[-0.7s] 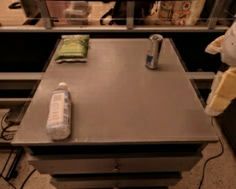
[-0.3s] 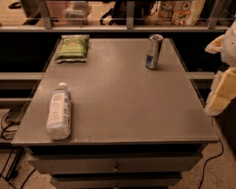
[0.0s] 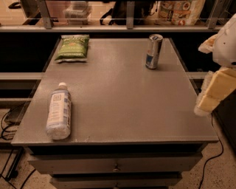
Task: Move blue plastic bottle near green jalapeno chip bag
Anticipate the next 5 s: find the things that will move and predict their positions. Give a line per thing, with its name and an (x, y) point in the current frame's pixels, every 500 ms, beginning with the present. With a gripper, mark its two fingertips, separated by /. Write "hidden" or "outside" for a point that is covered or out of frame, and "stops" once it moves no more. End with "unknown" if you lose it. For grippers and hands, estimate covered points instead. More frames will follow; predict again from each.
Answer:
robot gripper with yellow fingers: (199, 113)/(199, 49) (163, 111)/(179, 53) (146, 108)/(175, 56) (132, 108)/(168, 58) (114, 110)/(155, 66) (95, 112)/(146, 77) (88, 109)/(150, 82) (83, 108)/(146, 89) (74, 106)/(136, 97) (66, 104)/(128, 104) (63, 106)/(126, 105)

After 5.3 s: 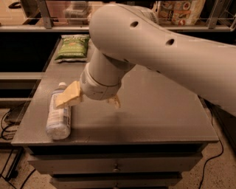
clear blue plastic bottle: (59, 112) (59, 112) (59, 112) (65, 109) (76, 103) (88, 95) (101, 87) (101, 76) (100, 66) (96, 63) (96, 62)
robot gripper with yellow fingers: (56, 106)/(119, 107) (44, 110)/(108, 110) (40, 116)/(96, 115) (49, 118)/(86, 115) (61, 113)/(91, 111) (76, 103)/(103, 104) (90, 94)/(115, 97) (91, 83)/(115, 86) (92, 71)/(115, 74) (88, 68)/(110, 71) (88, 66)/(109, 71)

